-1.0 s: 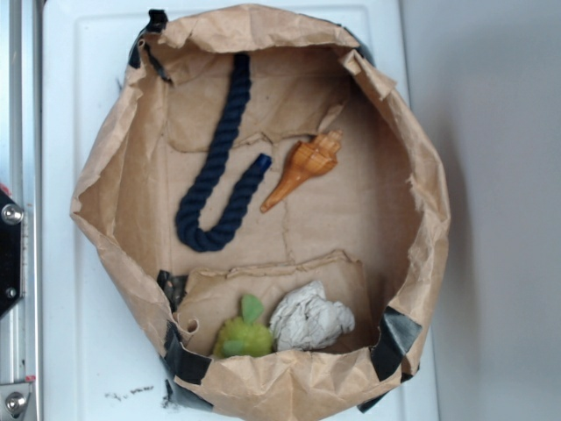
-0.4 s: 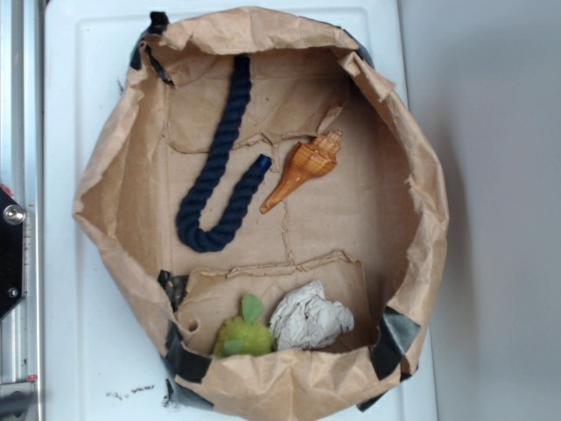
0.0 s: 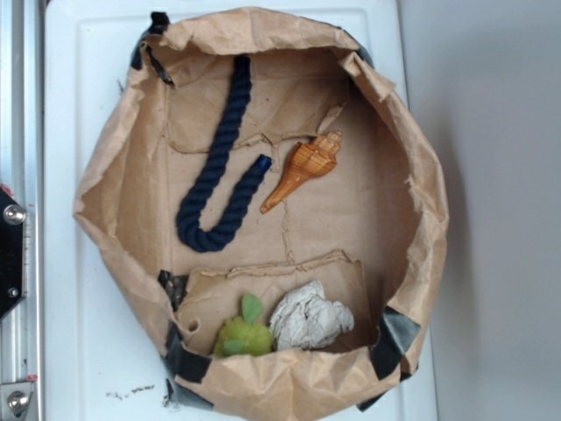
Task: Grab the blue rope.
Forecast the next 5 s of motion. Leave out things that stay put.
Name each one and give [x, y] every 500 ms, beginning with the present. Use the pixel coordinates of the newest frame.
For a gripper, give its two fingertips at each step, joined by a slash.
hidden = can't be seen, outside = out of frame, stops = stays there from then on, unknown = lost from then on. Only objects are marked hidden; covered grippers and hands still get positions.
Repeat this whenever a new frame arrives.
black robot gripper: outside outside outside [264, 190]/[236, 226] [344, 156]/[323, 186] [300, 164]/[286, 193] [303, 161]/[287, 190] [301, 162]/[286, 191] [296, 165]/[282, 193] [297, 149]/[284, 178] [319, 144]/[303, 175]

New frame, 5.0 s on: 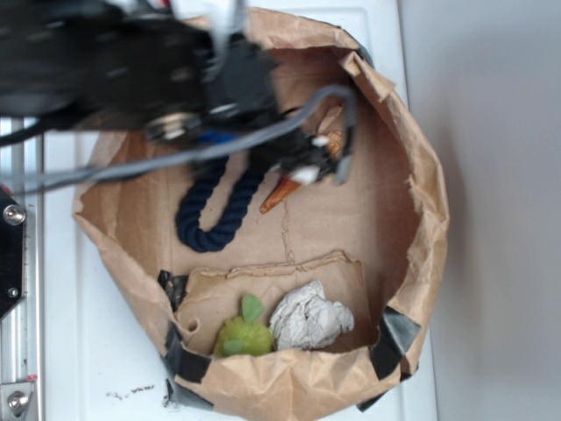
dark blue rope: [220, 168] [220, 168] [220, 168] [220, 168] [220, 168] [220, 168] [220, 168] [220, 168] [220, 168] [207, 183] [182, 162]
orange spiral seashell: [306, 167] [306, 167] [306, 167] [306, 167] [306, 167] [306, 168] [306, 177] [305, 182] stops
black robot gripper: [319, 144]/[303, 175] [299, 139]/[288, 168] [247, 165]/[235, 194] [250, 159]/[238, 188] [277, 116]/[272, 144] [279, 112]/[267, 136] [273, 137]/[226, 139] [263, 130]/[213, 128] [242, 123]/[217, 119] [223, 129]/[198, 127] [198, 121]/[172, 119]

